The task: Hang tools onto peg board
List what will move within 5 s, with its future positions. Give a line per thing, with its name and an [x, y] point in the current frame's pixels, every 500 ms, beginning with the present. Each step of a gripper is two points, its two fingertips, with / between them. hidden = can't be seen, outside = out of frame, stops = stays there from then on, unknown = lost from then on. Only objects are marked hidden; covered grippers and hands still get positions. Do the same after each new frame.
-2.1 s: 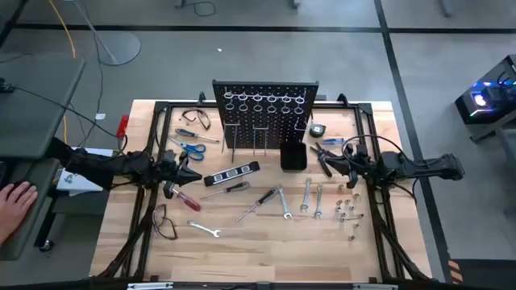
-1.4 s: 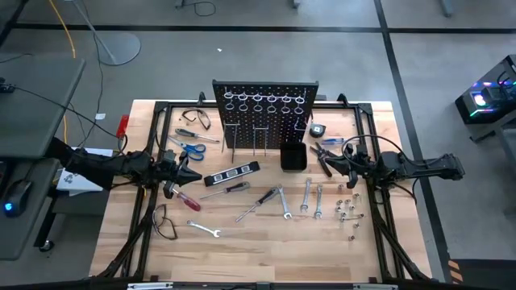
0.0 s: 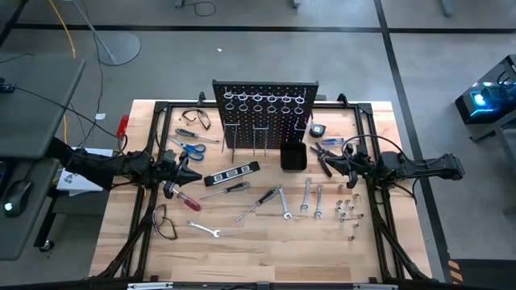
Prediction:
robot's right gripper: [324, 160]/[324, 160] [345, 129]/[345, 129] [345, 181]/[345, 181] [358, 196]/[362, 191] [337, 192]/[346, 189] [337, 188]/[341, 180] [337, 185]/[342, 177] [337, 189]/[344, 182] [338, 187]/[347, 184] [336, 185]/[345, 183] [338, 186]/[340, 186]

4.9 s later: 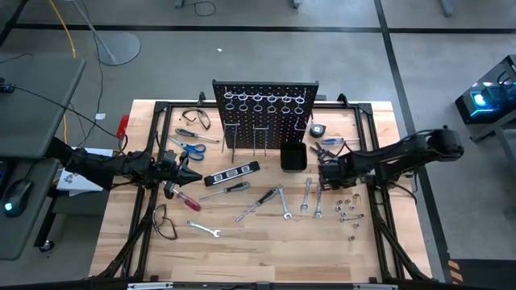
robot's right gripper: [336, 187]/[341, 186] [326, 170]/[328, 170] [296, 152]/[298, 151] [301, 159]/[310, 153] [346, 195]/[357, 191] [345, 195]/[358, 195] [355, 190]/[364, 193] [354, 192]/[362, 194] [356, 190]/[364, 192] [355, 189]/[361, 190] [333, 182]/[335, 182]

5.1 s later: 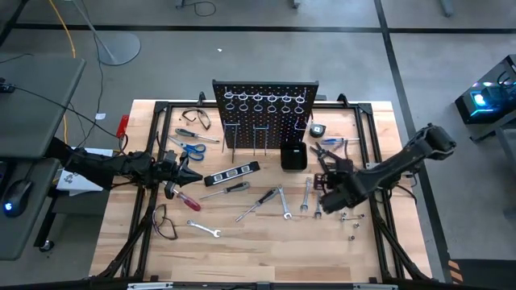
silver bolt: hidden [339, 202] [339, 202] [339, 202] hidden hidden hidden hidden hidden hidden [298, 149]
robot's right gripper: [327, 175]/[329, 175] [298, 151]/[300, 151] [291, 149]/[299, 145] [320, 191]/[327, 186] [333, 203]/[342, 200] [335, 202]/[343, 199] [333, 203]/[340, 201] [335, 203]/[338, 202] [310, 173]/[312, 172] [296, 154]/[303, 152] [327, 190]/[336, 184]

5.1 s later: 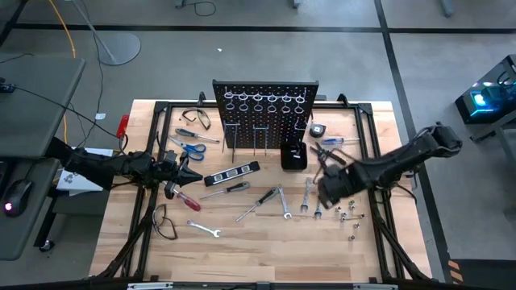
silver bolt: [338, 209] hidden hidden hidden hidden hidden [289, 162] stops
robot's right gripper: [331, 199]/[340, 193] [332, 209]/[341, 204] [332, 213]/[341, 208] [336, 209]/[338, 208] [312, 174]/[314, 173] [294, 154]/[301, 149] [331, 198]/[339, 191] [339, 214]/[349, 211] [339, 215]/[349, 213] [334, 214]/[336, 213] [303, 162]/[304, 161]

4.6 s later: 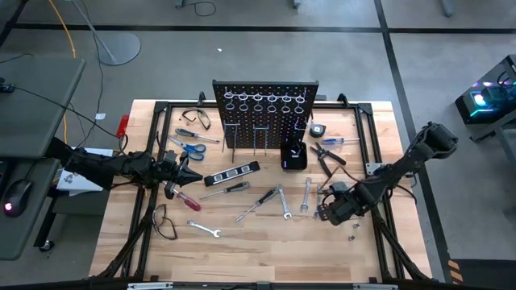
silver bolt: hidden hidden [344, 220] hidden hidden hidden hidden hidden hidden [298, 164] [298, 164]
robot's right gripper: [332, 211]/[333, 211] [298, 157]/[299, 156] [291, 163]/[297, 161] [336, 214]/[343, 208] [340, 219]/[348, 215] [338, 222]/[346, 219] [341, 223]/[342, 222] [297, 169]/[298, 168] [292, 175]/[300, 170] [343, 228]/[351, 220] [348, 247]/[357, 240]

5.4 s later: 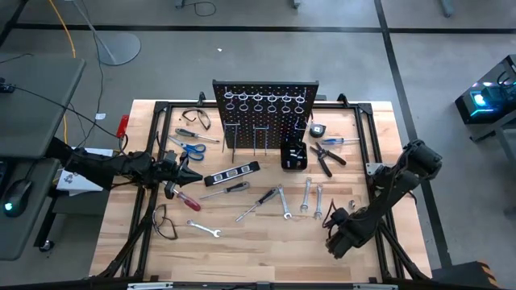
robot's right gripper: [345, 240]/[355, 234] [346, 246]/[352, 242] [342, 219]/[344, 218] [305, 161]/[307, 161] [290, 159]/[296, 156] [311, 179]/[319, 172] [350, 202]/[360, 197] [345, 203]/[355, 200] [348, 204]/[351, 204] [316, 180]/[318, 180] [291, 154]/[298, 152]

